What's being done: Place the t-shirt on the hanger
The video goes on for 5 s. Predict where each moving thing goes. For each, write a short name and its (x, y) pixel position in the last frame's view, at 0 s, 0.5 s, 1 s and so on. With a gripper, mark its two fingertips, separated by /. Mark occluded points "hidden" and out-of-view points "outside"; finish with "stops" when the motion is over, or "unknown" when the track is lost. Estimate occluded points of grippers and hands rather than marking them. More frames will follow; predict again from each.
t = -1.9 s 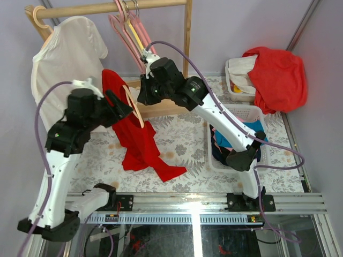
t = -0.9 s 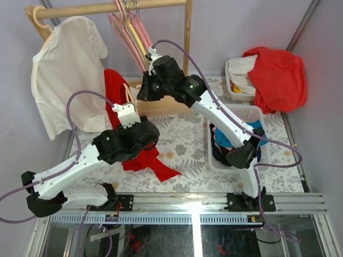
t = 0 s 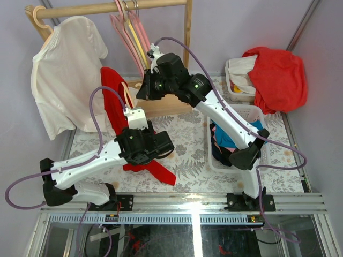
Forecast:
red t-shirt: (131, 130) (130, 129) (126, 126) (128, 128) (127, 126) (124, 123) (121, 119) (120, 111) (119, 102) (117, 97) (114, 97)
peach plastic hanger: (128, 96) (125, 96) (124, 96) (126, 95) (124, 95) (122, 94) (118, 89) (113, 73) (108, 57) (101, 45) (94, 42)
robot's left gripper: (136, 139)/(147, 136) (140, 137)/(142, 136) (135, 137)/(143, 135) (137, 133)/(145, 131) (139, 133)/(144, 132) (139, 132)/(141, 131) (135, 131)/(137, 131) (133, 125)/(134, 125) (132, 104)/(134, 104) (122, 77)/(124, 76) (110, 69)/(112, 69)
robot's right gripper: (138, 96)/(138, 96) (136, 96)/(136, 96) (135, 95)/(136, 95) (138, 95)/(139, 95) (143, 91)/(143, 91) (137, 94)/(137, 94) (137, 93)/(143, 93) (164, 93)/(178, 90) (202, 105)/(220, 98) (204, 111)/(223, 103) (201, 114)/(221, 106)

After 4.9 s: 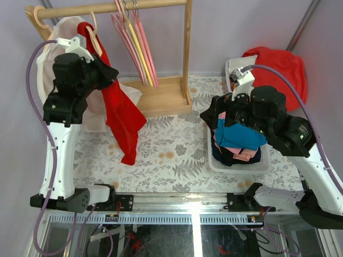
red t-shirt: (115, 97) (113, 94) (110, 92) (108, 92) (107, 92) (103, 93) stops
peach plastic hanger: (95, 43) (88, 36) (80, 32) (74, 33) stops
robot's left gripper: (112, 70)/(113, 70) (104, 60)/(105, 59) (96, 54)/(96, 53) (88, 56)/(89, 55) (80, 65)/(85, 59) (63, 69)/(71, 62) (85, 96)/(92, 90) (110, 124)/(116, 120) (135, 148)/(142, 145) (137, 131)/(145, 128) (126, 109)/(134, 104)
robot's right gripper: (201, 114)/(221, 105) (200, 119)/(219, 111) (201, 121)/(220, 112) (201, 121)/(220, 112) (200, 121)/(218, 112) (199, 122)/(218, 113) (200, 132)/(219, 123) (198, 137)/(216, 129) (195, 139)/(213, 131) (198, 140)/(215, 132) (200, 142)/(218, 134)

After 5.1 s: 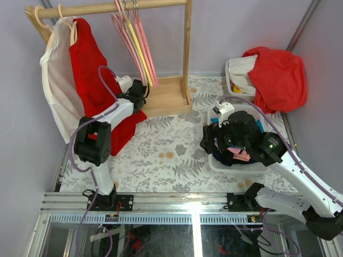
red t-shirt: (101, 93) (101, 93) (101, 91) (102, 83) (100, 81) (96, 83) (91, 84) (94, 81) (95, 83) stops
robot's left gripper: (125, 106)/(134, 101) (120, 102)/(127, 98) (115, 97)/(115, 97) (116, 79)/(116, 79) (116, 70)/(116, 70) (111, 80)/(113, 76) (110, 98)/(118, 88) (121, 91)/(133, 80) (139, 113)/(154, 106) (141, 136)/(154, 133) (137, 147)/(150, 144)
robot's right gripper: (201, 144)/(218, 135) (201, 144)/(218, 136) (201, 144)/(218, 136) (200, 146)/(217, 138) (199, 147)/(215, 139) (198, 148)/(214, 140) (200, 150)/(215, 141) (202, 149)/(218, 142) (209, 147)/(226, 140) (217, 147)/(235, 142) (211, 152)/(229, 149)

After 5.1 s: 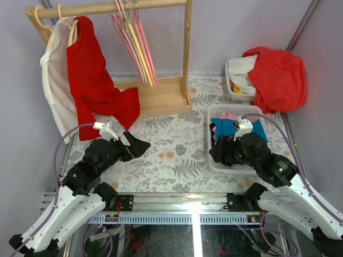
robot's left gripper: (137, 148)/(151, 144) (143, 148)/(156, 145) (143, 147)/(157, 143) (138, 145)/(153, 141) (135, 142)/(151, 137) (138, 146)/(153, 140) (134, 150)/(149, 144) (129, 148)/(145, 142) (128, 145)/(143, 138) (131, 139)/(147, 133) (133, 141)/(148, 137)
robot's right gripper: (210, 151)/(227, 148) (209, 145)/(227, 143) (208, 143)/(226, 142) (206, 143)/(225, 140) (205, 145)/(223, 141) (209, 152)/(227, 148) (206, 154)/(224, 150) (201, 154)/(217, 149) (199, 155)/(214, 149) (199, 154)/(214, 148) (196, 150)/(211, 145)

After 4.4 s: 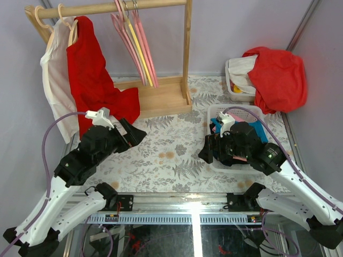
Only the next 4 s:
robot's left gripper: (131, 139)/(146, 133) (132, 141)/(148, 137) (135, 141)/(150, 137) (135, 140)/(150, 136) (134, 141)/(149, 136) (132, 143)/(147, 137) (131, 145)/(145, 139) (128, 145)/(142, 139) (126, 143)/(140, 136)
robot's right gripper: (199, 155)/(214, 148) (196, 150)/(212, 145) (196, 150)/(212, 144) (194, 149)/(209, 143) (195, 151)/(210, 145) (197, 155)/(211, 149) (196, 160)/(210, 153) stops

